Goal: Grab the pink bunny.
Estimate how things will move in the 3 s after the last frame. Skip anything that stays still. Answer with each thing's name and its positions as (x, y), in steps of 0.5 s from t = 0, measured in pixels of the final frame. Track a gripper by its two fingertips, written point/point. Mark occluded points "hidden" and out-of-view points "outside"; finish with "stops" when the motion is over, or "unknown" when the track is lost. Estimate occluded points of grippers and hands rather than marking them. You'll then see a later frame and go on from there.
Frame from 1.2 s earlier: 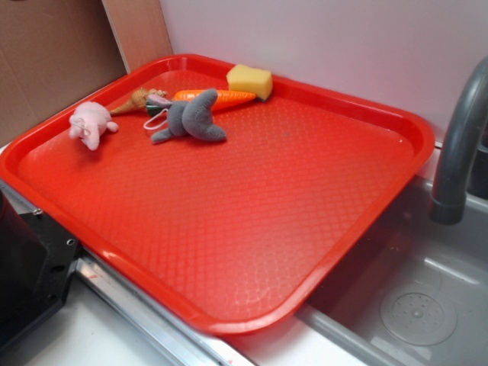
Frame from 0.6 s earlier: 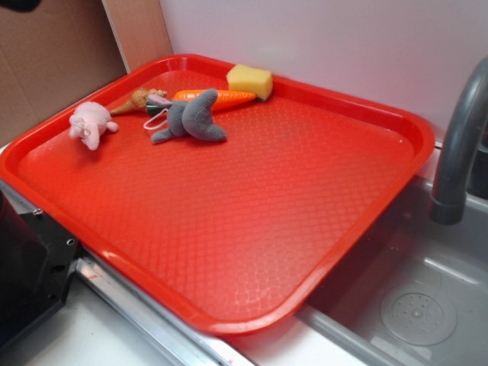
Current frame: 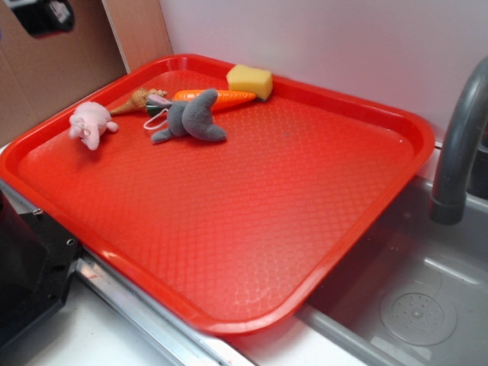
pink plush bunny: (91, 124) (92, 124) (94, 124) (96, 124) (92, 108) (100, 65) (114, 40)
robot's right gripper: outside/(59, 27) (39, 87)/(96, 73) (67, 114)/(119, 107) (83, 127)/(124, 124) (83, 111)/(121, 109) (105, 74)/(146, 72) (107, 35)/(151, 33)

